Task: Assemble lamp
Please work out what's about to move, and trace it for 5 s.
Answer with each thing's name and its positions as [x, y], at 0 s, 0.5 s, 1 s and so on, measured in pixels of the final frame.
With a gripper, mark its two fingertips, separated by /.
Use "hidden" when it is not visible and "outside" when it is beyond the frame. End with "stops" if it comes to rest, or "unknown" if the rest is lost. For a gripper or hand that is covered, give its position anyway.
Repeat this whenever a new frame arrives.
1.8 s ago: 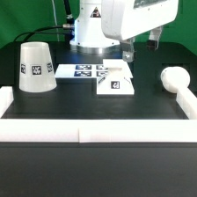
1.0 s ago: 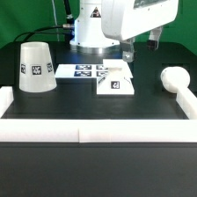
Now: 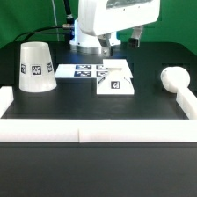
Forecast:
white lamp base: [115, 79] [115, 79] [115, 79] [115, 79] [115, 79] [115, 79] [114, 79] [115, 81] [119, 85] [133, 94] [149, 102]
gripper: [109, 55]/[131, 48] [105, 54]/[135, 50] [99, 57]/[132, 56] [99, 58]/[132, 57] [98, 62]/[129, 61] [97, 69]/[128, 67] [101, 70]/[125, 68] [101, 70]/[125, 68] [105, 75]/[130, 73] [121, 84]/[148, 82] [132, 91]/[161, 89]

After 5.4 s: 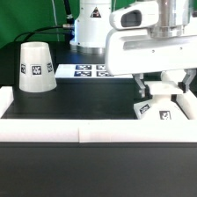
white lamp base: [162, 107] [171, 111] stops
gripper: [145, 96]/[175, 93] [157, 102]/[189, 99] [150, 94]/[189, 91] [143, 75]/[179, 71] [150, 63]/[184, 60] [153, 65]/[187, 62] [163, 68]/[195, 66] [161, 68]/[193, 66] [165, 68]/[195, 66] [164, 72]/[195, 70] [161, 78]/[192, 77]

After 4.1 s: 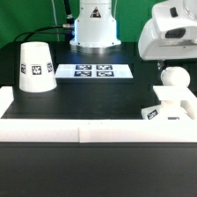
white lamp bulb: [175, 79] [175, 79] [175, 79] [174, 78] [169, 72] [164, 66] [163, 61] [160, 60] [157, 60] [164, 51] [172, 40]
gripper: [165, 68]/[195, 67] [163, 73]/[195, 71] [161, 79]/[191, 78] [159, 82]/[189, 80] [161, 82]/[186, 81] [150, 72]/[176, 68] [146, 62]/[173, 58] [145, 64]/[172, 59] [143, 60]/[171, 56] [139, 58]/[167, 56] [155, 40]/[184, 37]

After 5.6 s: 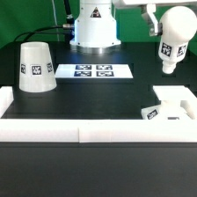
white lamp bulb: [176, 37] [175, 37] [176, 43] [179, 46] [179, 47] [178, 48] [181, 56] [179, 62] [177, 63] stops
gripper: [160, 34]/[190, 32] [158, 33]/[188, 32] [159, 40]/[189, 39] [162, 41]/[193, 40] [160, 41]/[191, 41] [160, 42]/[191, 43] [165, 50]/[195, 49] [164, 57]/[193, 56] [159, 57]/[188, 57] [151, 61]/[186, 60] [160, 50]/[193, 50]

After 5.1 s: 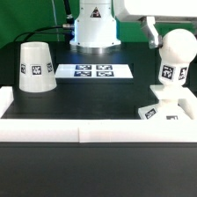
gripper: [160, 48]/[194, 47] [162, 50]/[195, 48] [159, 58]/[192, 52] [160, 56]/[194, 49] [160, 54]/[194, 47] [163, 53]/[192, 48] [161, 52]/[195, 49] [162, 50]/outside [164, 49]/[195, 52] [163, 49]/outside [161, 51]/outside

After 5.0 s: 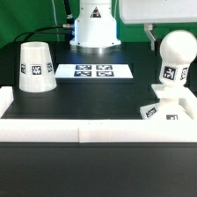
gripper: [161, 51]/outside [160, 53]/outside [161, 56]/[194, 50] [167, 58]/[188, 50] [168, 58]/[186, 51] [161, 58]/[190, 53] [155, 56]/[192, 55] [157, 55]/[193, 57] [160, 54]/[191, 59] [153, 56]/[195, 58] [152, 58]/[195, 55]

